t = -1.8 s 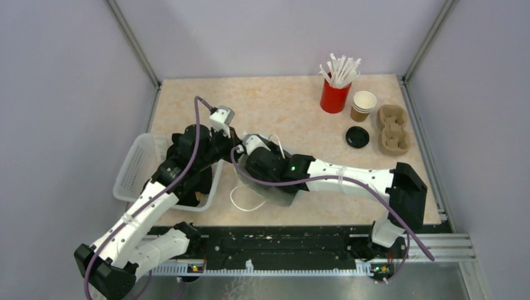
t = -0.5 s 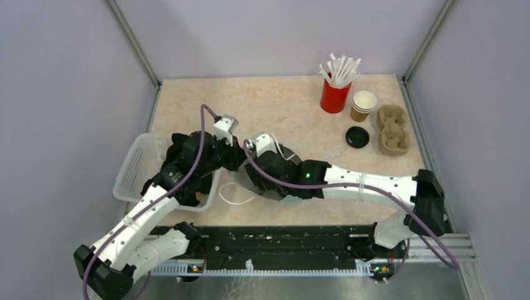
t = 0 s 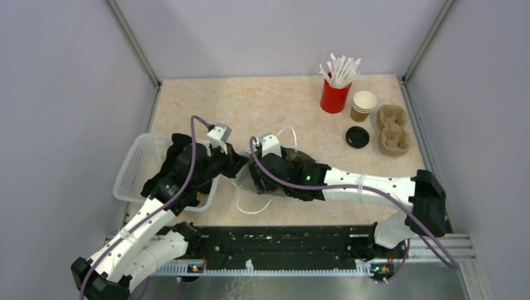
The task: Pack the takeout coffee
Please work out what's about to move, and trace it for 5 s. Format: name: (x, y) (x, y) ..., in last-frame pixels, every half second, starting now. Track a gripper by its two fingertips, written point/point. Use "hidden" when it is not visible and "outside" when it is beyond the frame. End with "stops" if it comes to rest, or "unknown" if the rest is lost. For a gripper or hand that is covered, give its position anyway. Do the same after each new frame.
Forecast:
light blue paper bag: (273, 172) (274, 170) (275, 168) (277, 169) (278, 169) (278, 169) (279, 168) (280, 166) (278, 164) (277, 158) (275, 151)
coffee cup with black lid: hidden hidden (266, 160) (268, 161) (269, 161) (270, 161) (269, 162) (268, 164) (266, 165) (266, 154) (266, 142)
coffee cup with black lid: hidden hidden hidden (293, 177) (293, 177) (293, 178) (295, 178) (298, 176) (296, 176) (291, 171) (285, 166)
brown cardboard cup carrier: (287, 163) hidden hidden (282, 167) (282, 168) (282, 168) (283, 168) (284, 167) (282, 166) (279, 159) (276, 152)
robot's left gripper: (248, 159)/(248, 159) (247, 156)/(247, 156) (246, 151)/(246, 151) (248, 149)/(248, 149) (250, 147)/(250, 147) (250, 145)/(250, 145) (251, 144)/(251, 144) (252, 146)/(252, 146) (250, 141)/(251, 141) (234, 136)/(257, 133) (241, 163)/(255, 160)
robot's right gripper: (255, 178)/(274, 169) (248, 185)/(269, 172) (254, 182)/(274, 169) (288, 156)/(310, 146) (332, 131)/(357, 137) (313, 133)/(336, 135) (302, 147)/(319, 137) (288, 157)/(306, 136) (282, 151)/(288, 144) (285, 144)/(286, 144) (286, 135)/(286, 135)

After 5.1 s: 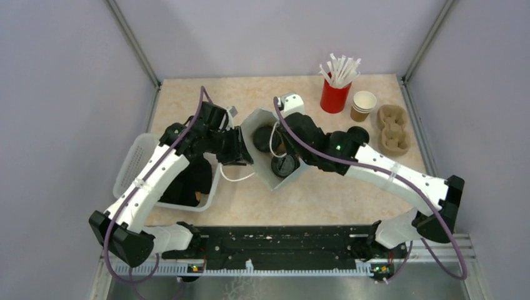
light blue paper bag: (275, 149) (270, 142) (268, 137) (268, 138) (270, 143) (271, 148) (272, 149) (273, 148) (272, 144) (270, 137) (270, 133)
coffee cup with black lid: (266, 138) (264, 129) (261, 122) (261, 122) (266, 128) (270, 135) (272, 139) (271, 139) (267, 138) (263, 135) (263, 131)
coffee cup with black lid: (283, 165) (278, 155) (274, 148) (273, 148) (276, 154) (279, 161) (280, 164) (280, 165) (278, 162) (275, 156) (277, 152)
brown cardboard cup carrier: (276, 150) (272, 141) (268, 134) (268, 133) (271, 138) (274, 143) (276, 146) (276, 147) (273, 146) (269, 143) (269, 139)
robot's left gripper: (247, 163)/(252, 161) (252, 147)/(252, 147) (251, 144)/(251, 144) (249, 141)/(249, 141) (250, 150)/(250, 150) (251, 151)/(251, 151) (253, 152)/(253, 152) (254, 151)/(254, 151) (253, 146)/(253, 146) (252, 138)/(252, 138) (253, 132)/(253, 132)
robot's right gripper: (287, 135)/(287, 135) (283, 126)/(284, 126) (282, 126)/(283, 126) (284, 136)/(284, 135) (288, 144)/(289, 144) (292, 148)/(292, 148) (293, 149)/(295, 149) (295, 146)/(303, 144) (296, 141)/(307, 139) (295, 133)/(310, 131) (288, 135)/(307, 129)

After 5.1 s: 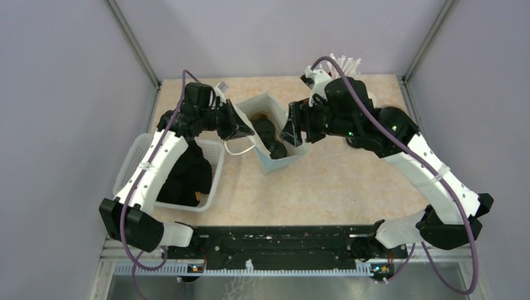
light blue paper bag: (270, 133) (271, 136) (272, 138) (272, 142) (271, 150) (270, 155) (270, 156) (272, 159) (273, 162) (271, 158) (268, 141)
coffee cup with black lid: (263, 131) (264, 134) (264, 135) (263, 139) (260, 148) (257, 153) (257, 153) (258, 160) (259, 166) (258, 161) (258, 140)
coffee cup with black lid: (277, 152) (276, 153) (276, 155) (276, 158) (277, 165) (277, 167) (277, 167) (282, 169) (287, 170) (285, 169) (281, 155)
brown cardboard cup carrier: (269, 139) (270, 142) (271, 145) (271, 149) (269, 157) (268, 162) (268, 162) hidden hidden (271, 164) (270, 148)
robot's left gripper: (253, 132)/(253, 132) (253, 136)/(253, 136) (253, 139)/(253, 139) (253, 140)/(253, 140) (255, 147)/(255, 147) (230, 142)/(247, 135) (228, 123)/(248, 120) (240, 129)/(243, 128) (241, 138)/(249, 135) (245, 132)/(245, 132) (246, 110)/(246, 110)
robot's right gripper: (280, 135)/(298, 127) (245, 123)/(262, 123) (256, 118)/(274, 125) (258, 118)/(276, 126) (253, 128)/(272, 131) (247, 131)/(269, 125) (262, 138)/(283, 133) (274, 152)/(287, 150) (288, 137)/(302, 131) (281, 128)/(295, 124) (270, 124)/(285, 120)

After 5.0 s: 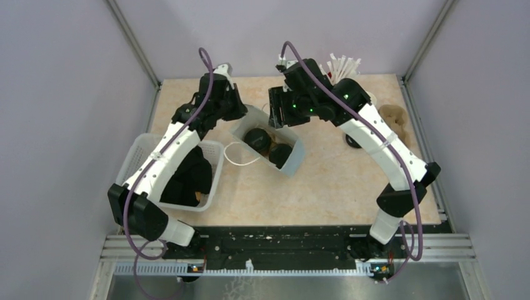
light blue paper bag: (267, 141) (266, 145) (267, 160) (268, 158) (268, 158) (269, 159) (270, 160) (269, 154) (269, 149) (268, 143) (268, 143)
coffee cup with black lid: (258, 140) (259, 141) (259, 152) (261, 156) (260, 157) (260, 157) (262, 157) (259, 157) stops
robot's left gripper: (246, 110)/(246, 110) (241, 117)/(241, 117) (238, 132)/(238, 132) (237, 152)/(237, 152) (238, 156)/(238, 156) (239, 156)/(239, 156) (237, 158)/(237, 158) (239, 147)/(239, 147) (242, 146)/(244, 145) (225, 135)/(244, 127) (220, 129)/(241, 123)
robot's right gripper: (270, 124)/(285, 120) (279, 154)/(299, 146) (253, 178)/(263, 172) (269, 169)/(279, 166) (282, 166)/(299, 162) (280, 169)/(297, 164) (276, 166)/(292, 159) (303, 131)/(325, 132) (309, 126)/(331, 129) (341, 86)/(360, 92) (339, 83)/(350, 84)

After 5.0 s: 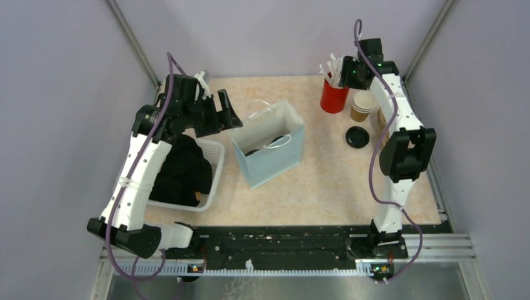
white wrapped straw: (340, 76) (338, 73) (340, 63) (335, 56) (283, 116) (279, 126) (286, 123) stops
white wrapped straw: (343, 78) (343, 78) (343, 78) (343, 78) hidden (343, 78) (343, 78) (344, 76) (347, 72) (309, 104) (283, 125)
robot's right gripper: (339, 85)/(351, 87) (339, 79)/(341, 80) (344, 64)/(345, 64) (348, 47)/(349, 47) (293, 107)/(293, 107) (320, 89)/(333, 93) (336, 86)/(349, 89) (340, 80)/(342, 80) (353, 61)/(353, 61) (340, 75)/(340, 75) (288, 112)/(289, 111)

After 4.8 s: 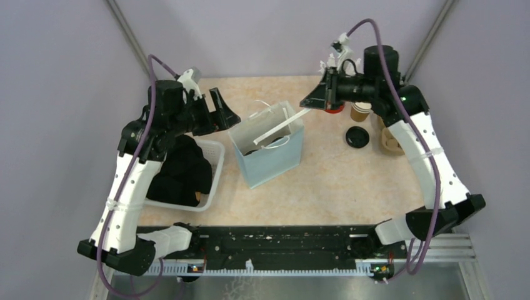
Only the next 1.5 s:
robot's left gripper: (218, 124)/(239, 118) (216, 126)/(237, 121) (190, 100)/(214, 96) unknown
robot's right gripper: (300, 103)/(300, 103) (296, 99)/(312, 101) (355, 67)/(382, 67) unknown

